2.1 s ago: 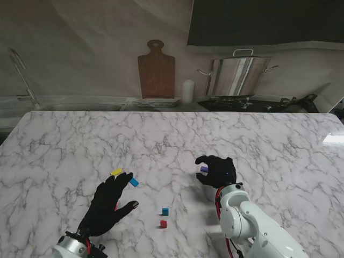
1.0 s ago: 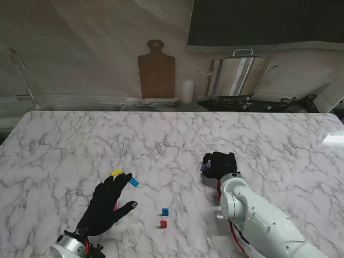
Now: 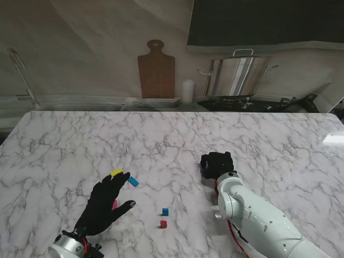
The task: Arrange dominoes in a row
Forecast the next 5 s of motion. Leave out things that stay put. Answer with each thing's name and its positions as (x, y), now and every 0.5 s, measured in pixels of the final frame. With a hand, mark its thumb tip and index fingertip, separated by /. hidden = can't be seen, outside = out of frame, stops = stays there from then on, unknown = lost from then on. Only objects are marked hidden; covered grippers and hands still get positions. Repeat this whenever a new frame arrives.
purple domino: (205, 170) (205, 170) (205, 170) (205, 170) (205, 170) (205, 170) (202, 168) (198, 167) (194, 168) (186, 172) (173, 185)
right hand: (202, 173)/(203, 167) (202, 173)/(202, 167) (201, 171)/(200, 167) (202, 172)/(201, 167) (202, 172)/(202, 168) (203, 172)/(203, 168) (201, 170)/(201, 166) (198, 169)/(197, 165) (194, 168)/(194, 164) (185, 172)/(186, 168) (172, 186)/(173, 181)

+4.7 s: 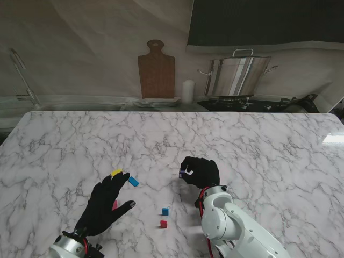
purple domino: (182, 174) (168, 191) (168, 194) (167, 197) (167, 200) stops
right hand: (181, 175)/(182, 170) (167, 192)/(168, 187) (166, 195)/(168, 190) (165, 198)/(167, 193) (165, 201)/(167, 196) stops

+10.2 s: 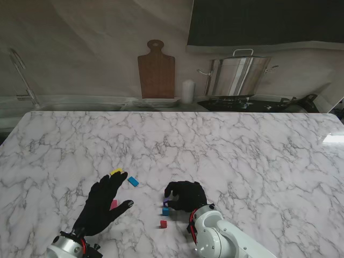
right hand: (166, 204)/(167, 197) (165, 204)/(167, 198) (165, 204)/(167, 198) (164, 205)/(166, 198) (164, 205)/(166, 198) (164, 205)/(167, 198) (163, 205)/(166, 198) (163, 204)/(166, 197) (163, 203)/(166, 194) (169, 201)/(170, 187) (175, 199)/(177, 178)

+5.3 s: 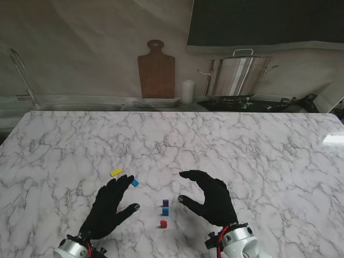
pink domino: (114, 206) (114, 206) (114, 206) (114, 206) (114, 206) (114, 206) (112, 207) (110, 209) (109, 209) stops
left hand: (139, 206)/(133, 176) (140, 204)/(134, 175) (137, 200)/(132, 172) (121, 199)/(125, 173) (106, 209)/(119, 189) (105, 210)/(120, 200) (105, 211)/(117, 204) (106, 212)/(114, 205) (105, 213)/(115, 205) (105, 214)/(114, 206) (105, 214)/(112, 207)
right hand: (178, 198)/(180, 174) (181, 196)/(184, 172) (183, 202)/(188, 170) (184, 203)/(190, 171) (184, 202)/(189, 170) (183, 203)/(188, 171) stops

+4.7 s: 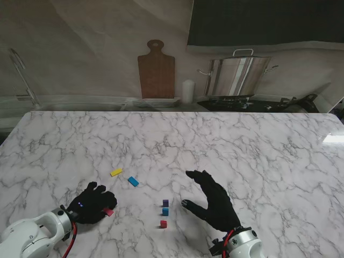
robot's left hand: (110, 207) (108, 208) (108, 208) (109, 206) (106, 208) (104, 211) (104, 211) (108, 211) (112, 209) stops

